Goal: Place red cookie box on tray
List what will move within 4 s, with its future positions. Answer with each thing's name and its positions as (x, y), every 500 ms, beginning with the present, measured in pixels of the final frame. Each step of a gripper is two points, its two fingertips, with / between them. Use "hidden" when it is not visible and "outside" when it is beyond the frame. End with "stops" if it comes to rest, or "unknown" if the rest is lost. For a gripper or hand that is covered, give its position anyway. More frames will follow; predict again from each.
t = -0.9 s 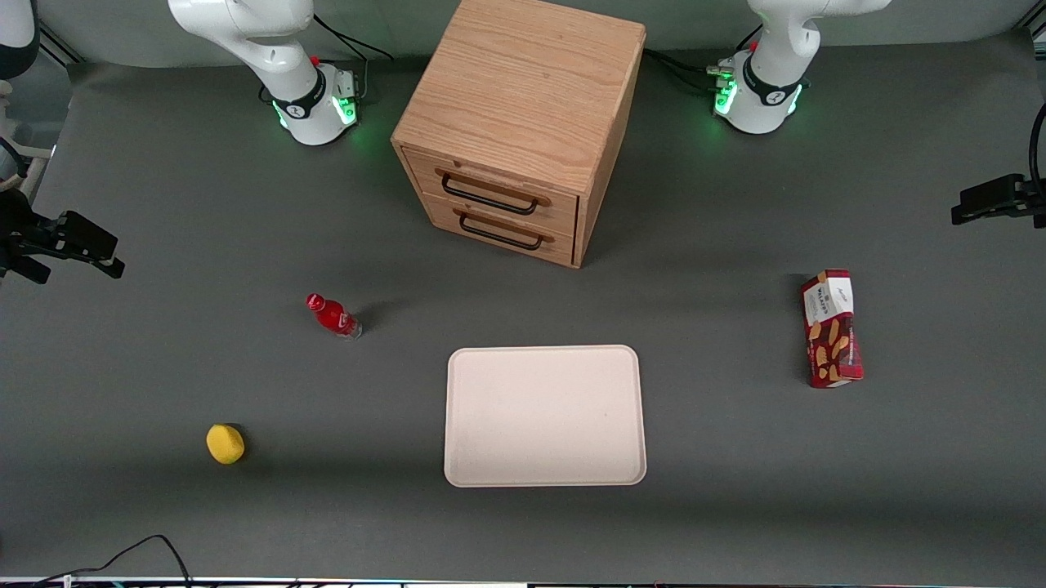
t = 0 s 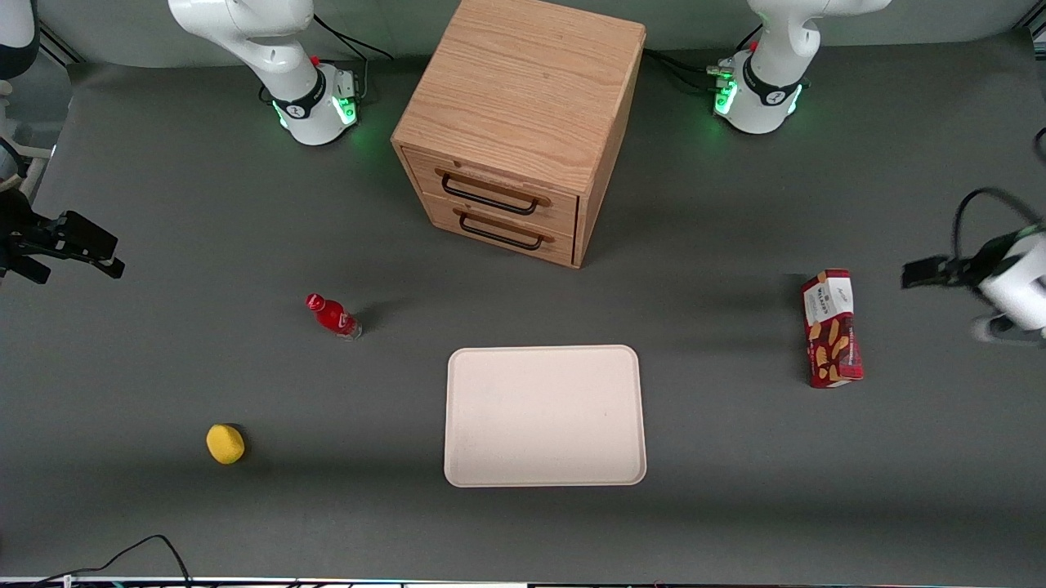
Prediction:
red cookie box: (832, 328) (836, 329) (841, 330) (864, 320) (873, 284) (716, 321) (684, 349) (652, 377) (626, 400)
right gripper: (907, 268)/(902, 283) (879, 286)/(876, 301) (851, 304)/(849, 319) (858, 303)/(856, 319) (871, 262)/(867, 281) (705, 305)/(707, 321) (677, 333)/(679, 347) (649, 361)/(650, 374) (626, 384)/(628, 395)

